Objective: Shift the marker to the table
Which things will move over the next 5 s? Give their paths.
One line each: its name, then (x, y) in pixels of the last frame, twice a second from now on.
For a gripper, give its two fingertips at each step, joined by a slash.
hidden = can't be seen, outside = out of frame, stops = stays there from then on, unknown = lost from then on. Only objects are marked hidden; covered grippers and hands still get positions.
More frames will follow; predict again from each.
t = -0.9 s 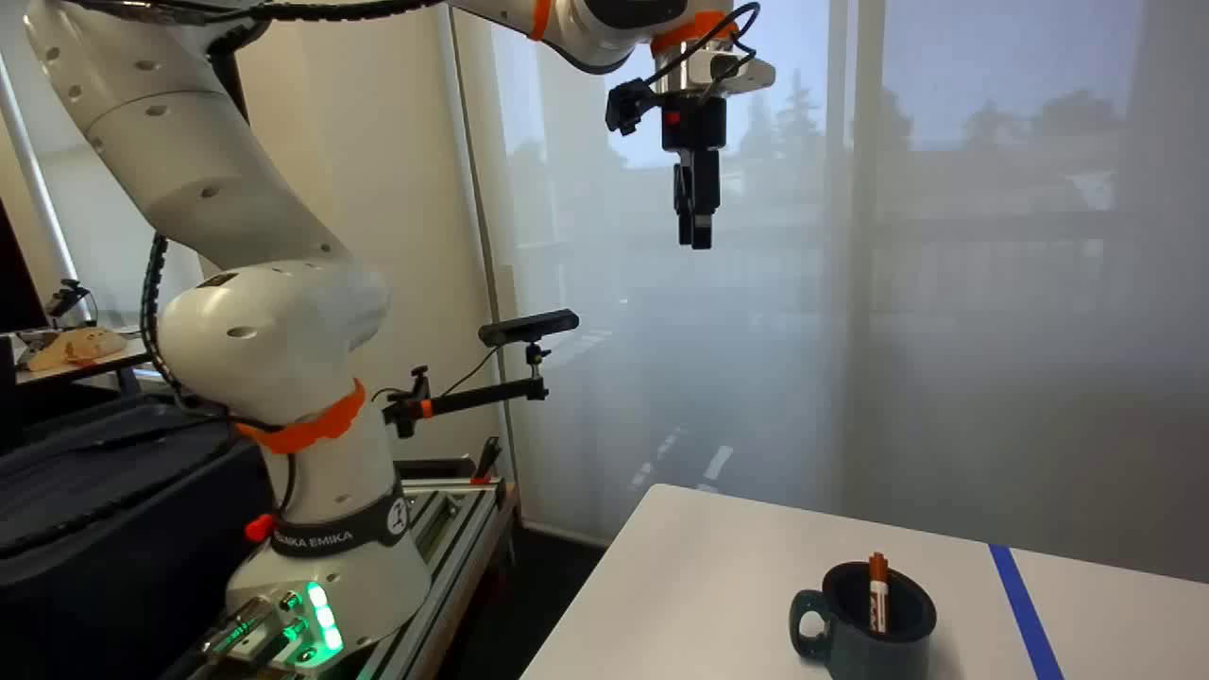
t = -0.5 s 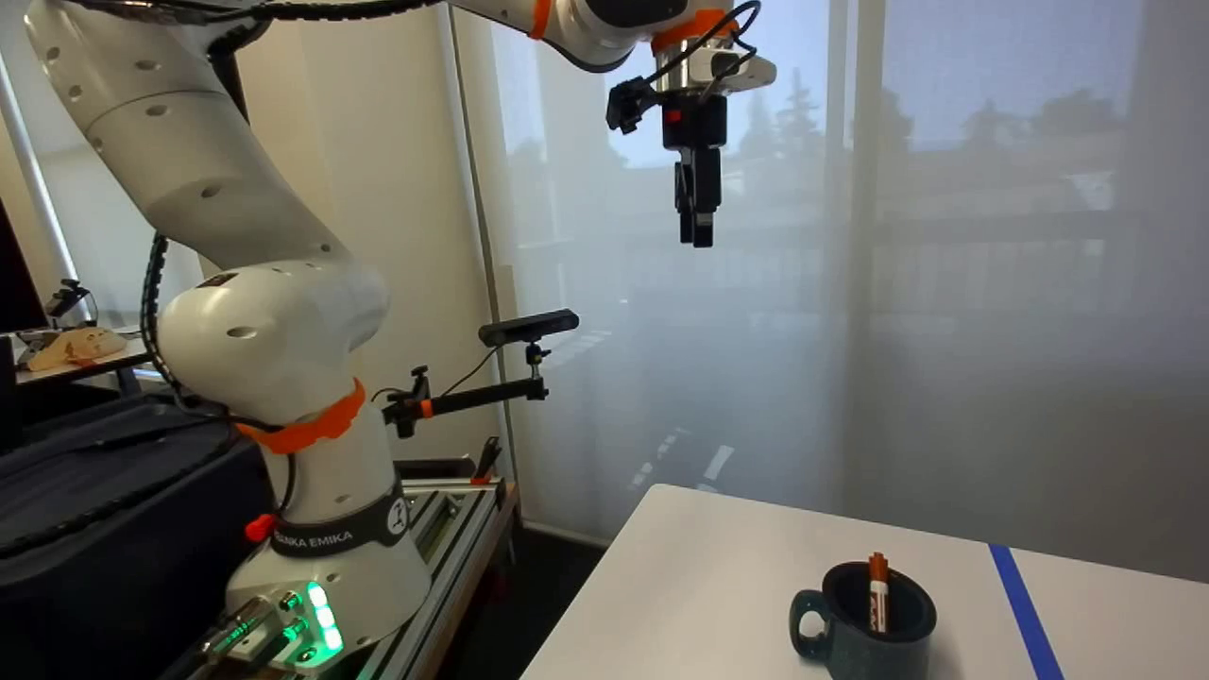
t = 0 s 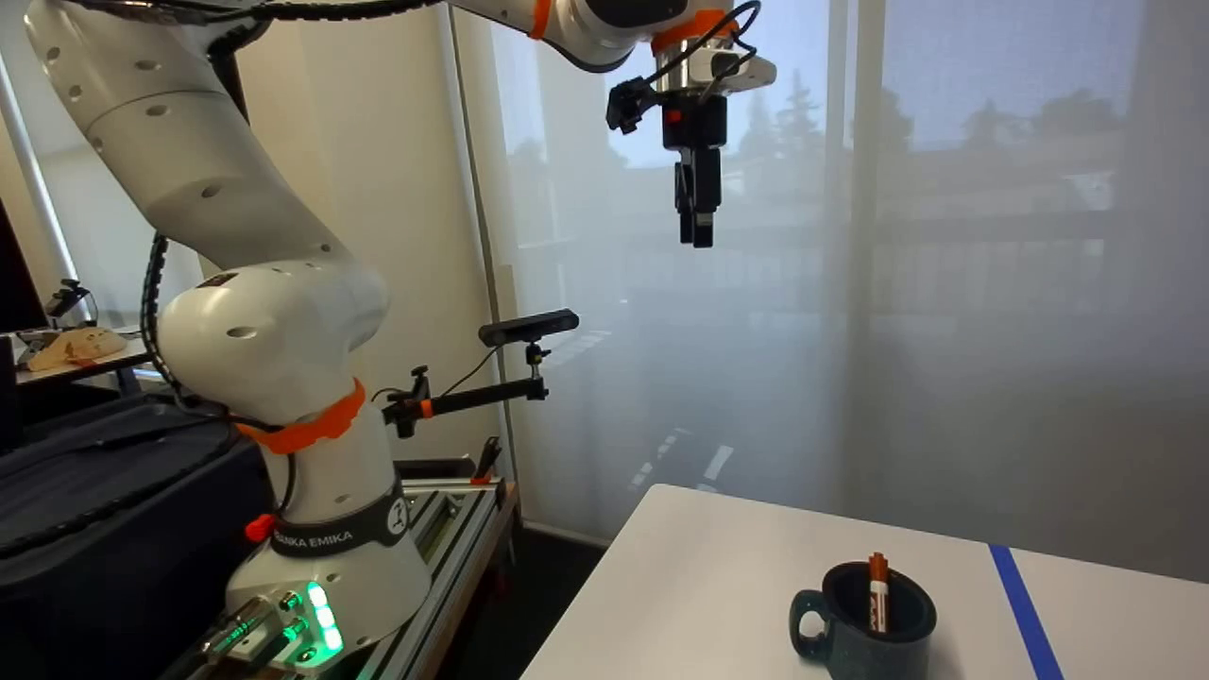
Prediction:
gripper: (705, 247)/(690, 244) (794, 296)/(749, 297) (895, 365)/(826, 356) (918, 400)/(840, 383) (917, 464)/(835, 432) (927, 528)/(840, 484) (904, 521)/(818, 484) (898, 520)/(811, 487) (906, 540)/(817, 510) (913, 555)/(824, 525) (897, 588)/(826, 560)

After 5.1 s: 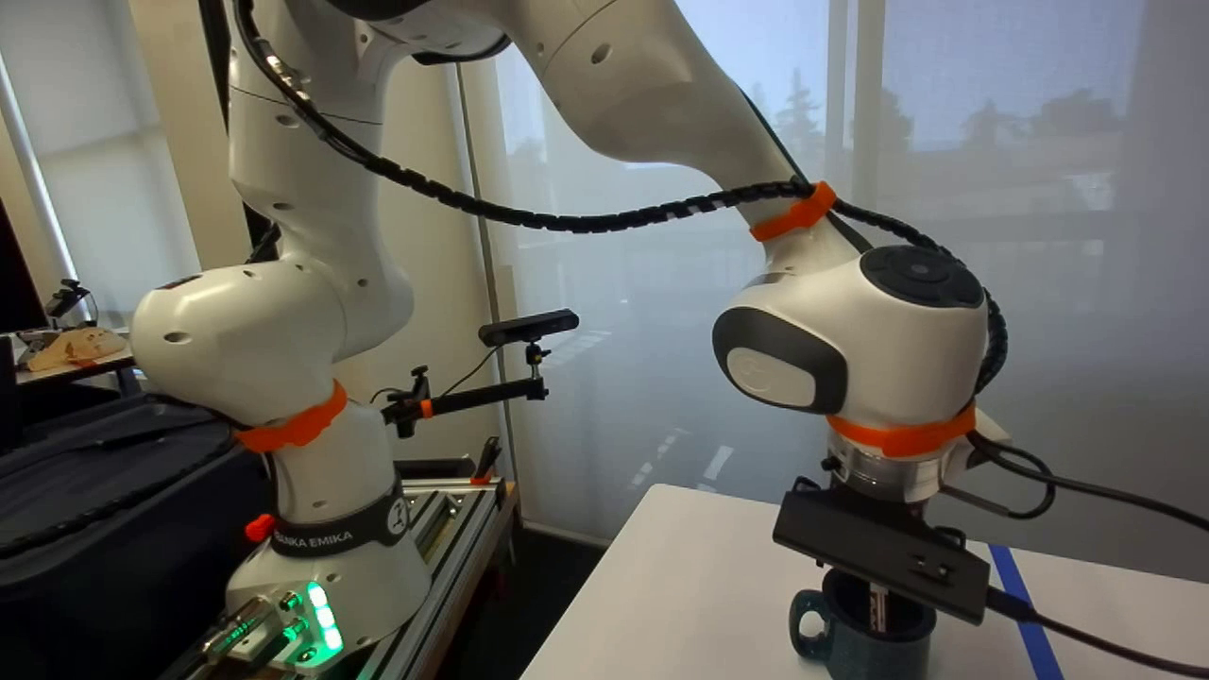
white marker with orange cap: (878, 604) (878, 604) (878, 604) (878, 604) (878, 612) (888, 590) (865, 538) (789, 487) (743, 495) (733, 538) (724, 584)
gripper: (897, 594)/(823, 564) (892, 591)/(828, 567) (908, 594)/(848, 573) (907, 611)/(862, 594) (893, 617)/(855, 602) (895, 592)/(876, 586) (887, 530)/(867, 525) (792, 471)/(776, 468) (749, 481)/(734, 478) (730, 526)/(716, 525) (727, 586)/(709, 588)

